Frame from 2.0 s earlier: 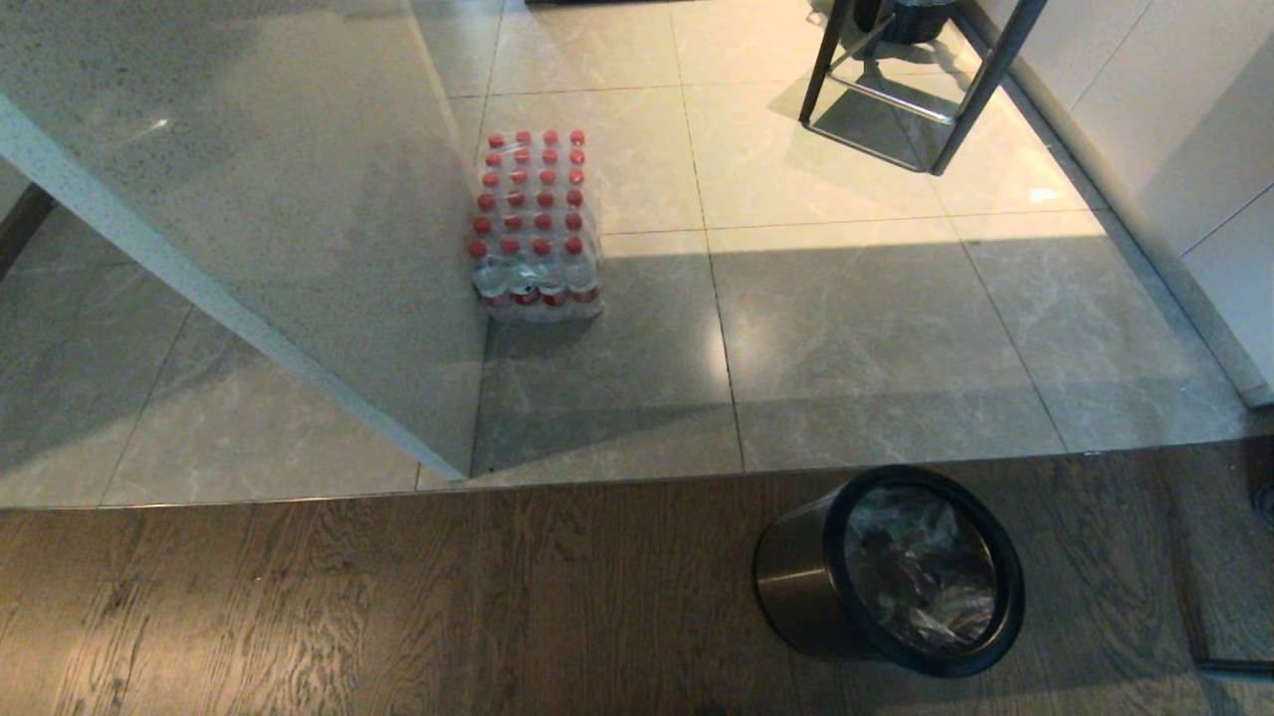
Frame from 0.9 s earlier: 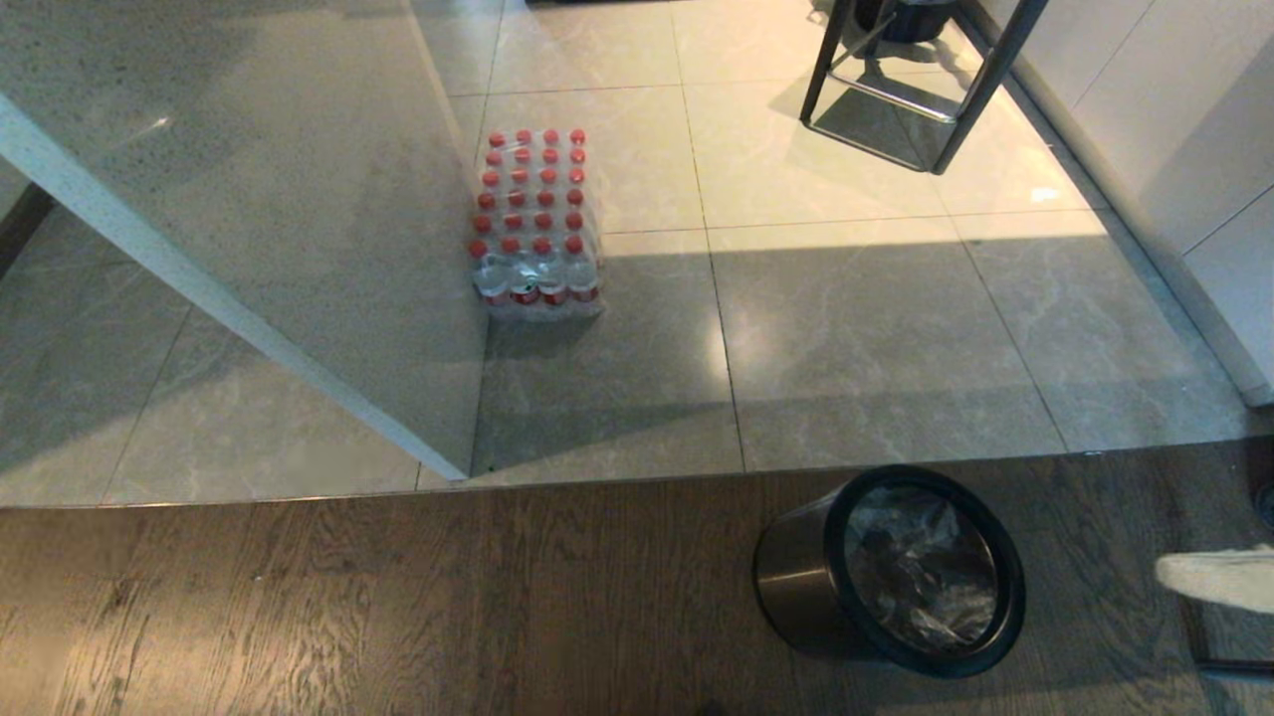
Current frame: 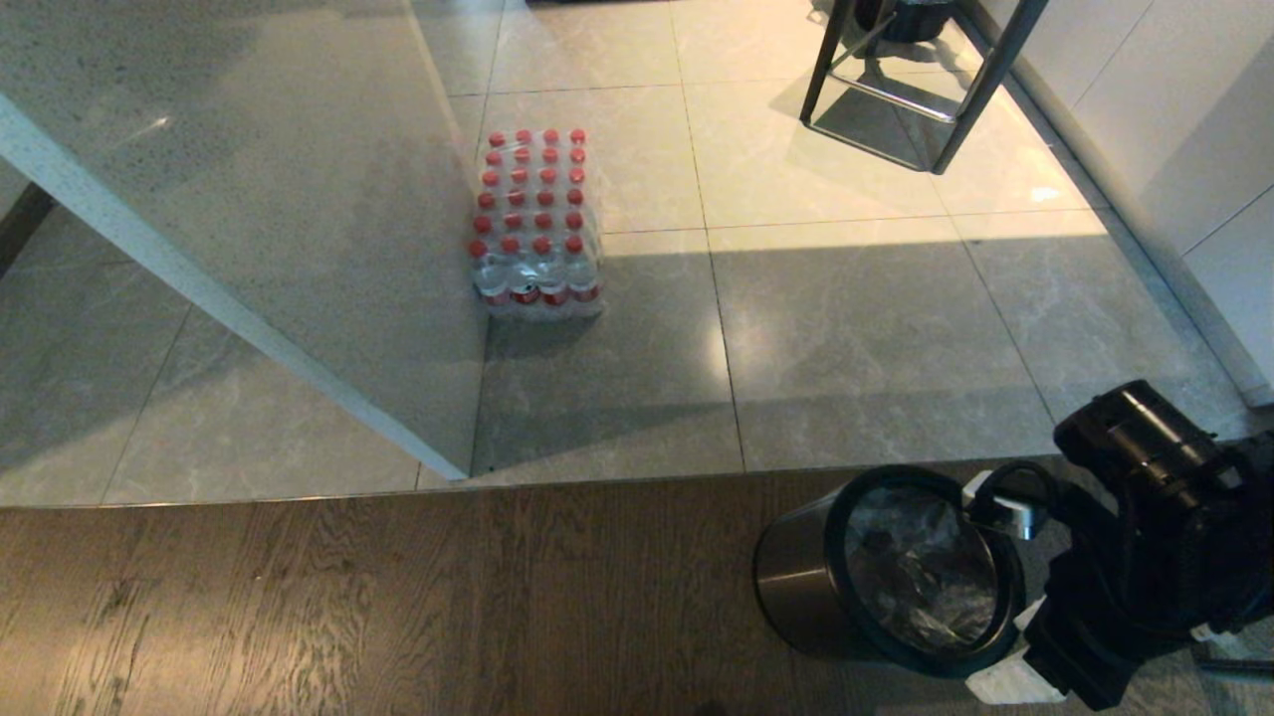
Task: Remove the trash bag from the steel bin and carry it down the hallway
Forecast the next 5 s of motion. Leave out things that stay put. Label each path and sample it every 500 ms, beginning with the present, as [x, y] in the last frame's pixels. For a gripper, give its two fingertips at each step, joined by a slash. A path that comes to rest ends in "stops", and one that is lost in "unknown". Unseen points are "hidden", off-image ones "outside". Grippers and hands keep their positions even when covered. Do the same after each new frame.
steel bin outer shell with black rim: [888, 571] [888, 571] [888, 571] [888, 571] [890, 571] [902, 570] [930, 560] [999, 528] [1069, 495] [1145, 467] [1200, 453]
clear plastic trash bag: [916, 567] [916, 567] [916, 567] [916, 567] [916, 567] hidden hidden hidden hidden [898, 543] [898, 543]
robot's right gripper: [970, 693]/[1010, 624] [916, 677]/[970, 602] [844, 645]/[906, 581] [811, 626]/[876, 572] [827, 621]/[862, 592] [851, 604]/[863, 593] [879, 598]/[890, 585] [928, 547]/[940, 532] [1051, 534]/[1064, 515] [1268, 514]/outside outside

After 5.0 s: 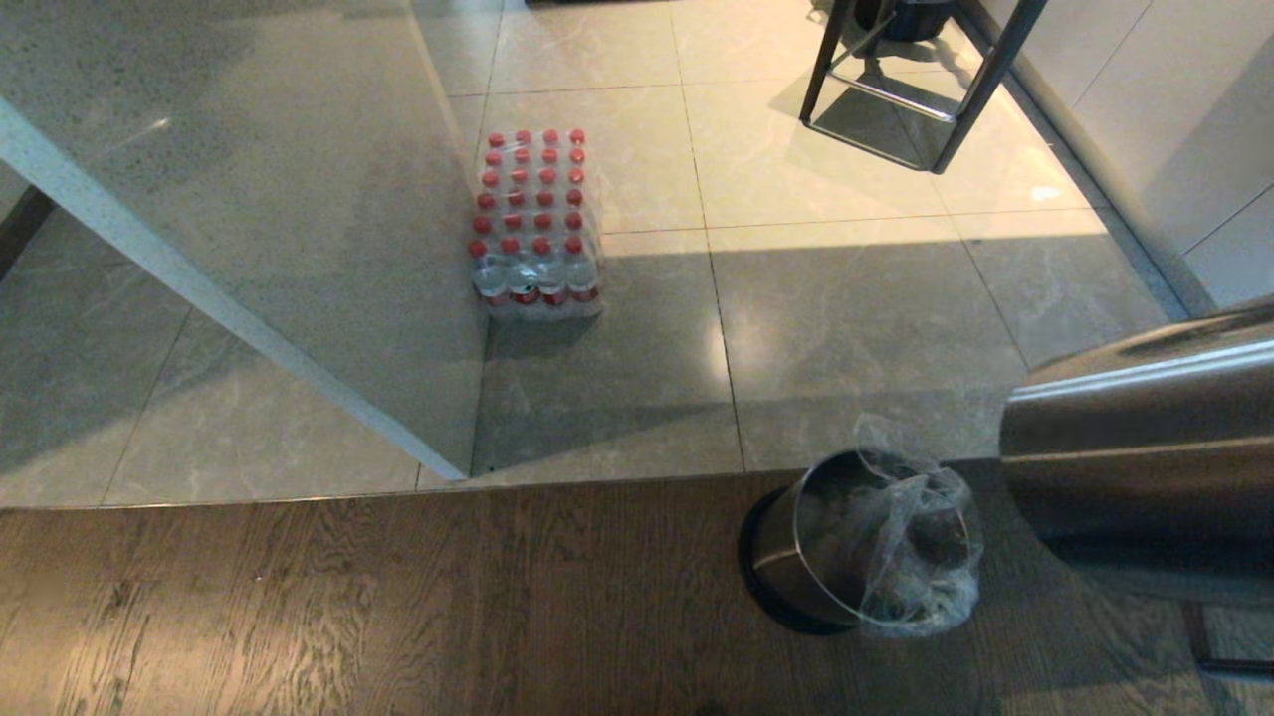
steel bin outer shell with black rim: [1200, 453] [1191, 517] [1152, 532] [1127, 526] [1119, 534] stops
robot's right gripper: outside [1234, 447]/[1264, 447] [1108, 450]/[1131, 455] [1078, 455]/[1096, 460] [1074, 464]/[1091, 470] [1077, 447]/[1139, 464] [1123, 430]/[1155, 437] [1056, 502]/[1063, 504] [969, 491]/[1023, 505] [929, 465]/[990, 494] [937, 466]/[1002, 502]

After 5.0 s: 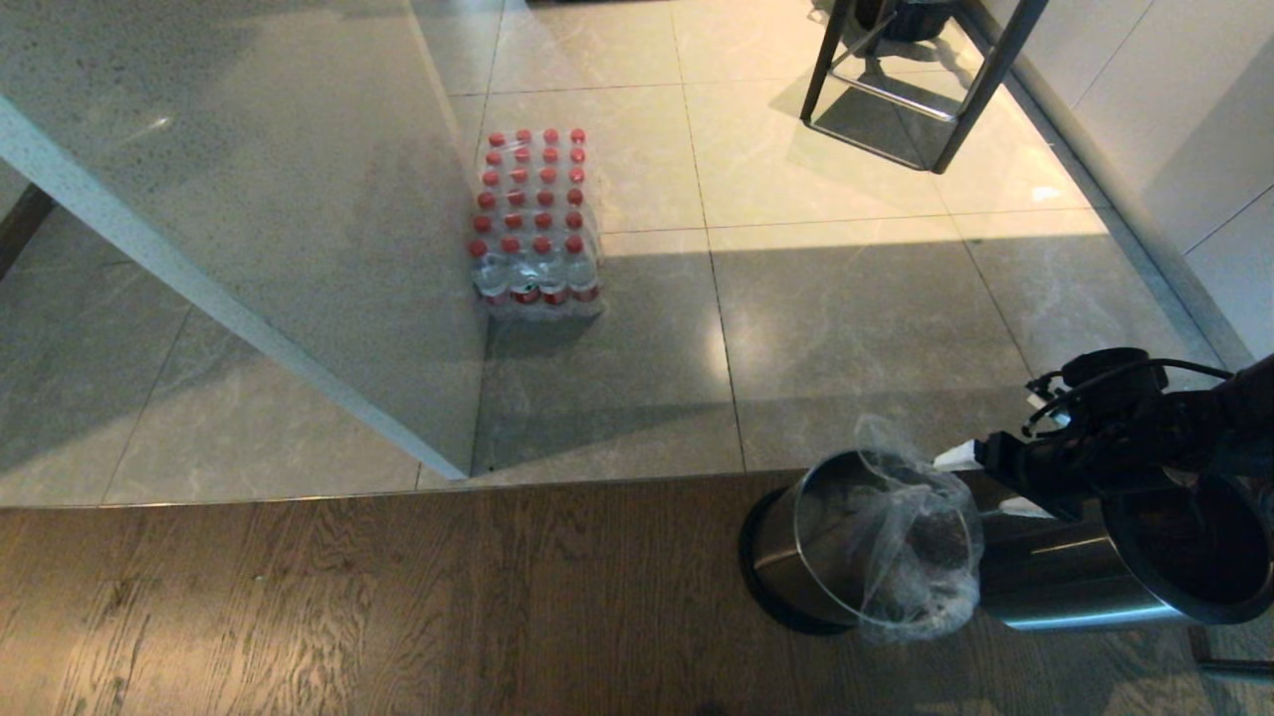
robot's right gripper: [937, 466]/[1002, 502] [926, 454]/[985, 498] [912, 457]/[966, 502] [914, 469]/[949, 498] [931, 474]/[941, 482] [947, 475]/[948, 476] [945, 489]/[946, 491] [919, 528]/[921, 529] [898, 532]/[933, 535] [899, 527]/[970, 536] [893, 515]/[964, 544]

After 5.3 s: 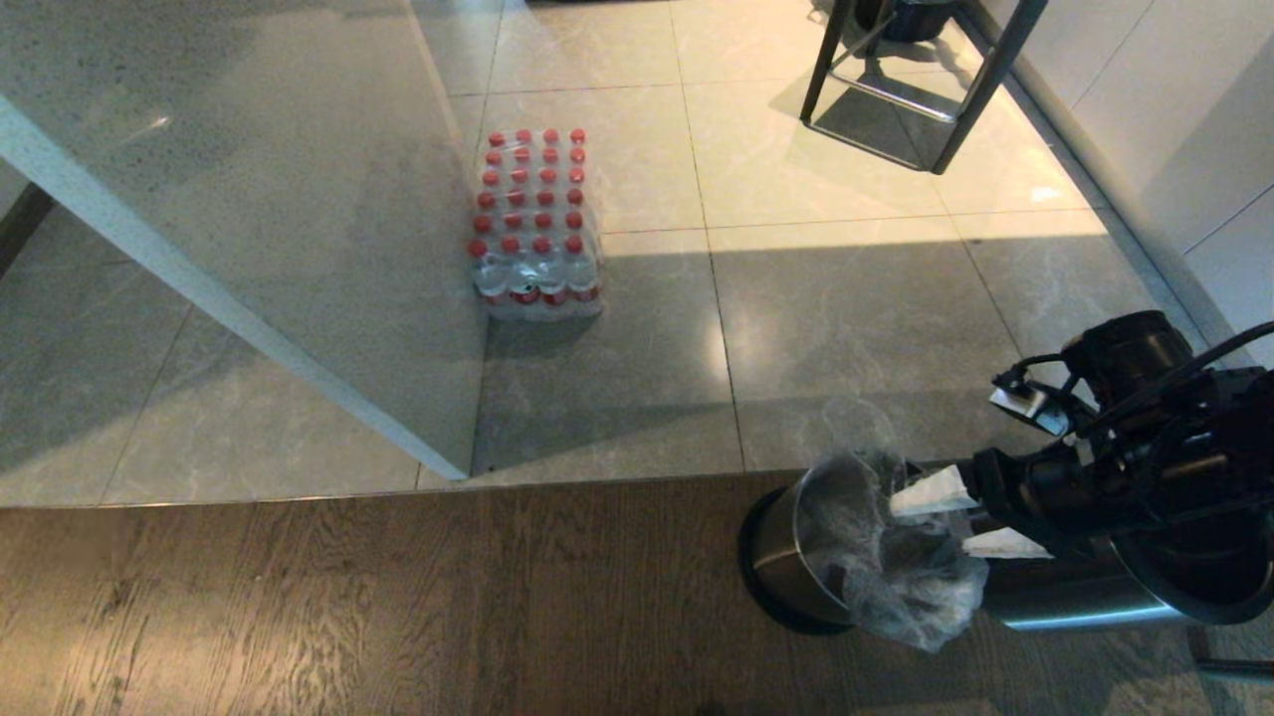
clear plastic trash bag: [894, 545] [894, 545] [894, 545] [894, 545] [892, 543] [892, 543] [893, 544] [895, 547] [890, 547] [891, 542] [930, 526]
robot's right gripper: [891, 511]/[961, 545] [892, 501]/[962, 525] [908, 537]/[976, 509] [889, 551]/[956, 522] [867, 515]/[933, 489] [837, 518]/[901, 490] [817, 526]/[879, 492] [813, 536]/[875, 504] [824, 540]/[865, 519] [850, 522]/[852, 522] [871, 471]/[873, 470]

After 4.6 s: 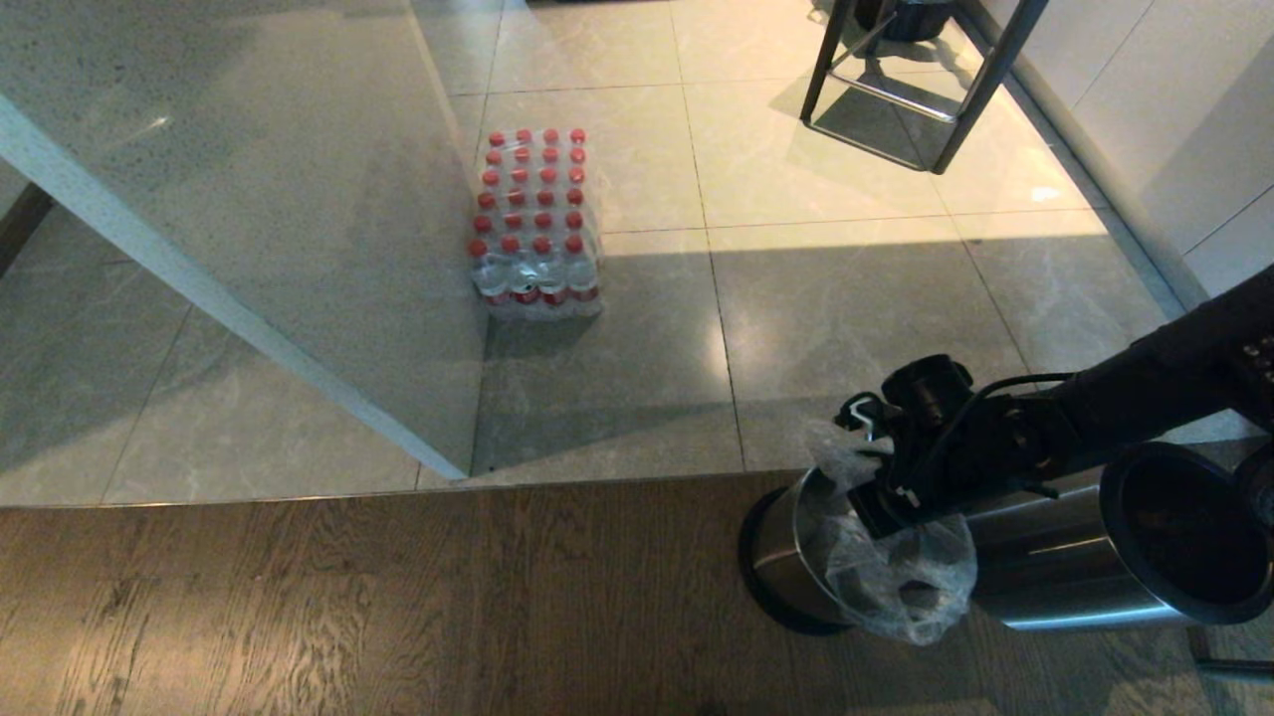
steel inner bin with black base: [856, 541] [856, 541] [866, 543] [933, 566] [958, 622] [941, 602] [958, 559] [939, 568] [946, 519] [957, 527] [959, 498]
clear plastic trash bag: [892, 541] [940, 523] [999, 509] [1112, 531] [1139, 581] [1134, 566] [1131, 529] [1123, 518] [1121, 481] [1134, 474] [1144, 439]
robot's right gripper: [853, 518]/[855, 518] [884, 457]/[886, 457] [1015, 451]/[1018, 451] [1215, 471]/[1218, 471] [1247, 509]/[1249, 509] [1230, 486]/[1233, 485] [1203, 462]/[1206, 462] [1198, 437]/[1201, 437] [1215, 385]/[1218, 385] [1232, 352]/[1235, 352] outside

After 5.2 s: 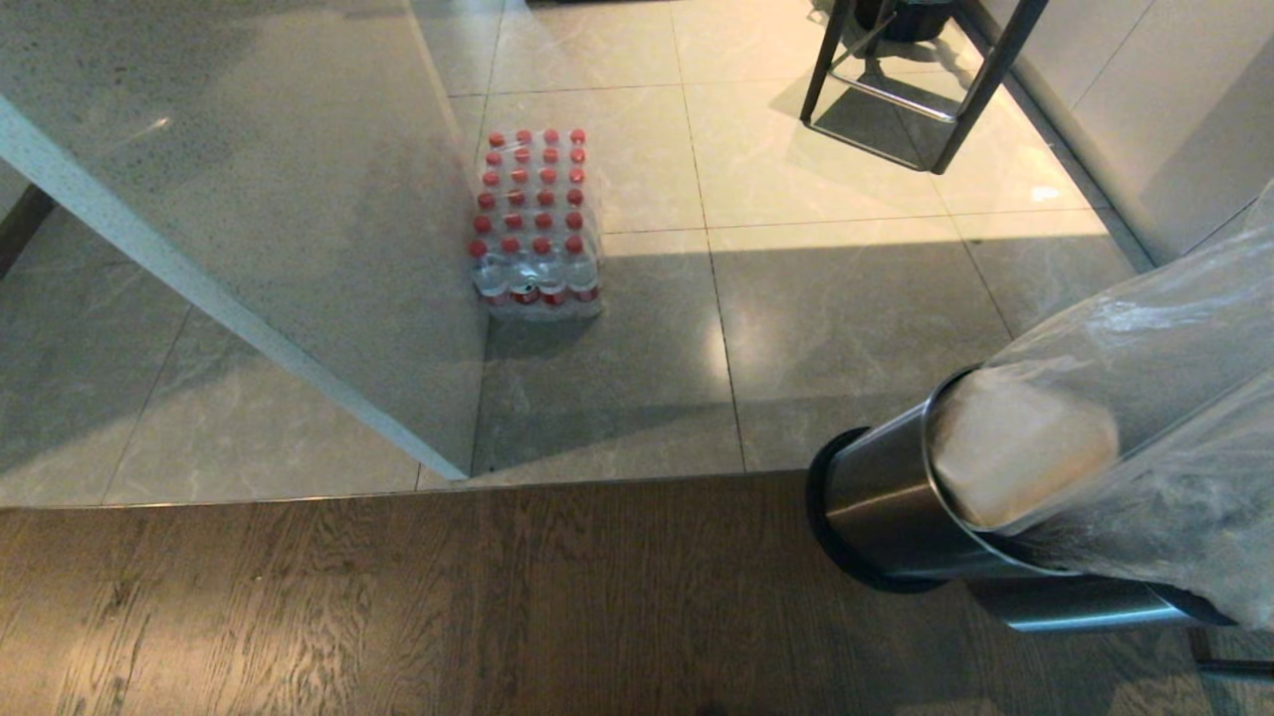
steel inner bin with black base: [959, 485] [964, 503] [968, 520] [970, 528] [971, 531] [964, 538] [958, 495] [943, 544] [996, 603] [1005, 613] [916, 563]
clear plastic trash bag: [1149, 424] [1151, 439] [1154, 455] [1153, 461] [1151, 461] [1151, 454] [1140, 440] [1127, 515] [1153, 553] [1153, 568] [1099, 581]
robot's right gripper: outside outside [1270, 349]/[1272, 349] outside outside outside [1272, 323]/outside [1257, 367]/[1260, 367] outside outside [1272, 467]/outside

